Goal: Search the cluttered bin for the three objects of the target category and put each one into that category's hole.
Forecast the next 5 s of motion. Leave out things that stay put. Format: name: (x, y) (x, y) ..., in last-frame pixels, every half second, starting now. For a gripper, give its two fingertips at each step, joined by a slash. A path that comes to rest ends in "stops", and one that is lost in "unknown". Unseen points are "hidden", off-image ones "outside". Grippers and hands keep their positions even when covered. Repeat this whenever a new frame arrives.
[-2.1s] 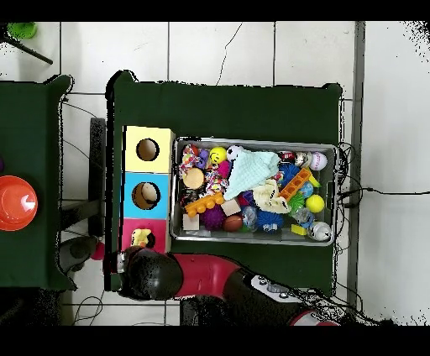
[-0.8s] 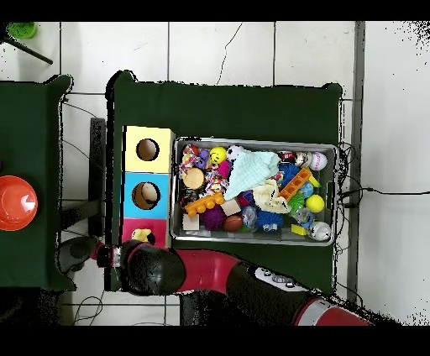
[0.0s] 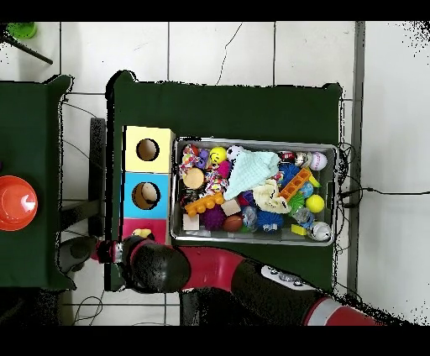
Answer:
gripper: (120, 241)/(120, 241) (120, 241)/(120, 241) (119, 236)/(119, 236) (122, 227)/(122, 227) (128, 230)/(128, 230) (133, 225)/(133, 225) (137, 223)/(137, 223) (139, 225)/(139, 225) (140, 222)/(140, 222) (141, 214)/(141, 214) (136, 212)/(136, 212)

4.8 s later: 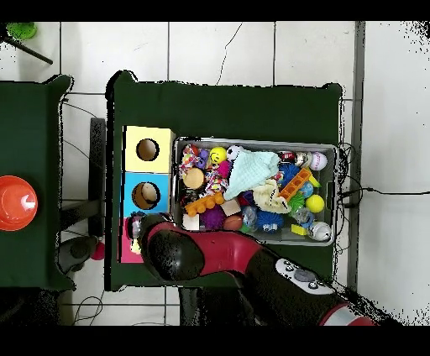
gripper: (139, 212)/(139, 212) (135, 217)/(135, 217) (134, 231)/(134, 231) (134, 235)/(134, 235) (131, 244)/(131, 244) (129, 250)/(129, 250) (137, 253)/(137, 253) (138, 252)/(138, 252) stops

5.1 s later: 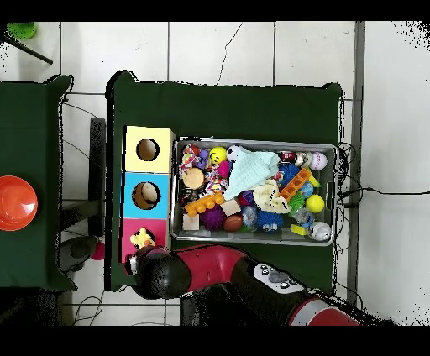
gripper: (141, 252)/(141, 252) (141, 252)/(141, 252) (141, 251)/(141, 251) (143, 252)/(143, 252) (148, 258)/(148, 258) (147, 258)/(147, 258) (146, 262)/(146, 262) (142, 266)/(142, 266) (140, 253)/(140, 253) (137, 234)/(137, 234) (131, 239)/(131, 239)

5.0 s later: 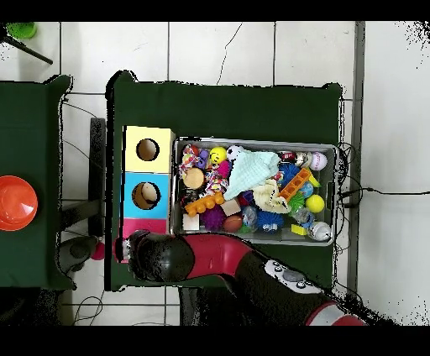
gripper: (131, 238)/(131, 238) (132, 244)/(132, 244) (137, 247)/(137, 247) (142, 250)/(142, 250) (143, 254)/(143, 254) (143, 254)/(143, 254) (144, 253)/(144, 253) (152, 251)/(152, 251) (156, 255)/(156, 255) (152, 254)/(152, 254) (145, 243)/(145, 243)

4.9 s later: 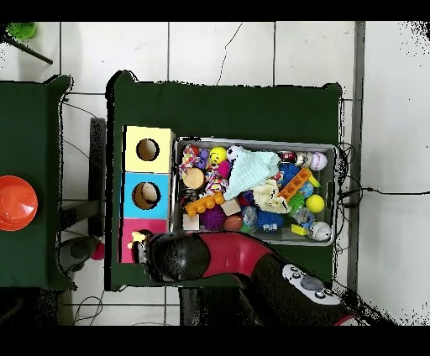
gripper: (146, 244)/(146, 244) (142, 241)/(142, 241) (134, 245)/(134, 245) (129, 244)/(129, 244) (129, 244)/(129, 244) (132, 241)/(132, 241) (138, 241)/(138, 241) (140, 241)/(140, 241) (141, 236)/(141, 236) (145, 231)/(145, 231) (147, 230)/(147, 230)

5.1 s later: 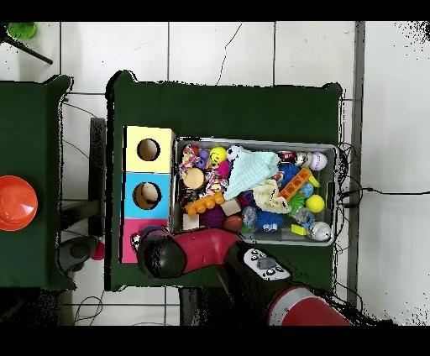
gripper: (147, 230)/(147, 230) (154, 229)/(154, 229) (160, 218)/(160, 218) (157, 215)/(157, 215) (153, 216)/(153, 216) (146, 224)/(146, 224) (143, 238)/(143, 238) (143, 242)/(143, 242) (148, 246)/(148, 246) (149, 244)/(149, 244) (158, 240)/(158, 240)

